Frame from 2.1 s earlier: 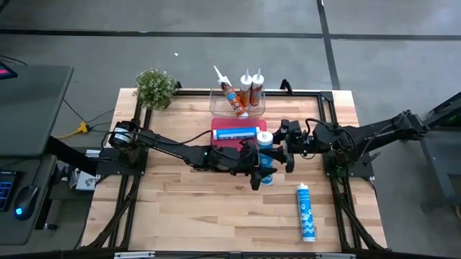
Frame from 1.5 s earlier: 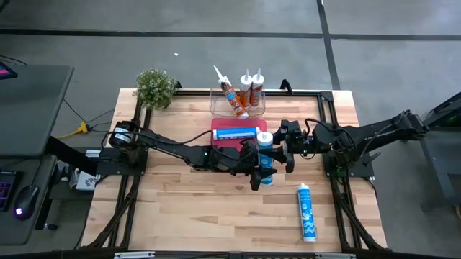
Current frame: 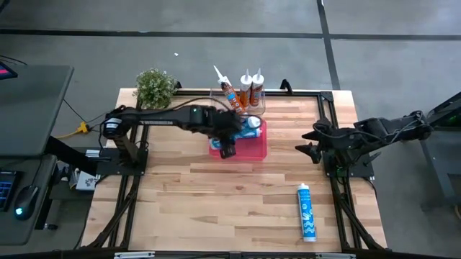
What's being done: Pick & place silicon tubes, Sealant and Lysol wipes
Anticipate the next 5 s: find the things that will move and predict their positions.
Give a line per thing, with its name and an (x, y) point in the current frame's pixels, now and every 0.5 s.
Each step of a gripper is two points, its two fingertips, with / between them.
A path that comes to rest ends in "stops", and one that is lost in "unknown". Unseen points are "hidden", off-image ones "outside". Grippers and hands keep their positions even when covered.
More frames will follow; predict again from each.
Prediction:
blue silicone tube: (236, 133) (236, 134) (237, 135) (239, 134) (240, 134) (239, 133) (239, 134) (239, 139) (239, 148) stops
robot's left gripper: (232, 133)/(235, 142) (237, 128)/(237, 138) (235, 132)/(235, 140) (232, 133)/(233, 142) (235, 132)/(235, 141) (232, 124)/(233, 133) (233, 128)/(234, 137) (234, 126)/(236, 141) (231, 127)/(233, 140) (232, 136)/(232, 136) (231, 145)/(231, 145)
robot's right gripper: (295, 147)/(301, 137) (296, 146)/(303, 136) (295, 147)/(302, 137) (294, 147)/(302, 137) (294, 146)/(302, 137) (294, 146)/(302, 137) (294, 146)/(302, 137) (294, 147)/(302, 138) (294, 148)/(302, 138) (295, 150)/(302, 141) (295, 168)/(302, 159)

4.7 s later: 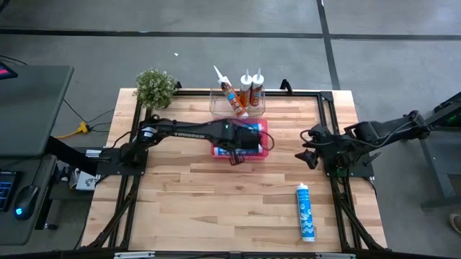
robot's left gripper: (233, 140)/(233, 140) (226, 148)/(226, 148) (212, 163)/(212, 163) (207, 176)/(207, 176) (215, 183)/(215, 183) (217, 187)/(217, 187) stops
robot's right gripper: (295, 155)/(302, 145) (297, 173)/(304, 166) (305, 182)/(315, 178) (310, 196)/(324, 190) (304, 205)/(319, 200) (302, 205)/(317, 200) (298, 201)/(313, 198) (297, 201)/(312, 198) (296, 202)/(310, 199) stops

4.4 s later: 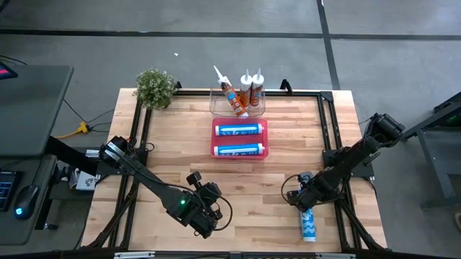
blue silicone tube: (306, 213) (308, 213) (310, 214) (295, 204) (290, 190) (287, 175) (285, 160) (287, 156) (289, 154) (290, 153) (285, 152)
robot's left gripper: (217, 188)/(217, 188) (217, 190)/(217, 190) (217, 191)/(217, 191) (218, 192)/(218, 192) (223, 192)/(223, 192) (252, 185)/(252, 185) (273, 175)/(273, 175) (281, 174)/(281, 174) (287, 165)/(288, 175) (286, 153)/(290, 167) (288, 154)/(292, 169)
robot's right gripper: (296, 202)/(310, 199) (299, 201)/(308, 199) (296, 201)/(305, 198) (281, 195)/(288, 192) (269, 181)/(274, 174) (264, 161)/(267, 151) (271, 155)/(274, 144) (280, 151)/(283, 140) (281, 151)/(283, 138) (281, 153)/(283, 140) (273, 149)/(274, 136)

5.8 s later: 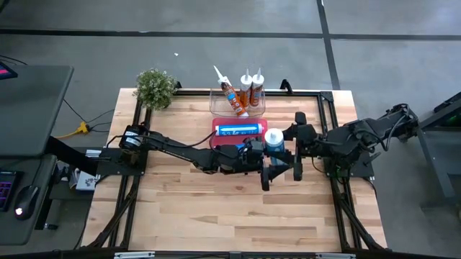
blue silicone tube: (277, 150) (276, 152) (277, 154) (268, 151) (245, 132) (242, 130) (243, 131) (243, 133) (240, 139) stops
robot's left gripper: (289, 152)/(293, 167) (289, 153)/(292, 163) (290, 158)/(292, 168) (274, 154)/(278, 164) (236, 132)/(240, 141) (234, 128)/(235, 137) (235, 129)/(236, 138) (234, 131)/(234, 140) (233, 123)/(234, 139) (234, 126)/(235, 138) (241, 132)/(241, 132)
robot's right gripper: (268, 149)/(269, 136) (267, 150)/(269, 137) (268, 150)/(270, 133) (299, 127)/(307, 112) (302, 135)/(312, 120) (303, 133)/(315, 119) (302, 132)/(315, 119) (302, 133)/(315, 120) (303, 134)/(315, 121) (303, 134)/(316, 121) (309, 132)/(320, 117)

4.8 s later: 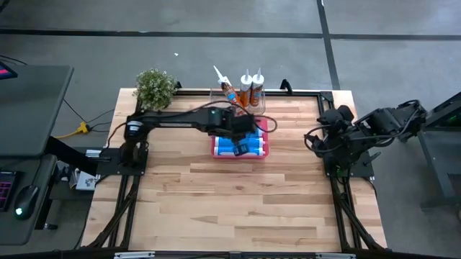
robot's left gripper: (241, 132)/(242, 133) (235, 137)/(235, 137) (221, 144)/(221, 144) (206, 139)/(206, 139) (188, 133)/(188, 133) (173, 134)/(173, 134) (173, 133)/(173, 133) (173, 132)/(173, 132) (179, 135)/(179, 135) (180, 135)/(180, 135) (183, 145)/(183, 145)
robot's right gripper: (305, 134)/(317, 119) (319, 127)/(325, 115) (323, 122)/(323, 121) (307, 129)/(307, 129) (306, 126)/(306, 126) (311, 121)/(311, 121) (308, 122)/(308, 122) (297, 126)/(297, 126) (288, 139)/(288, 139) stops

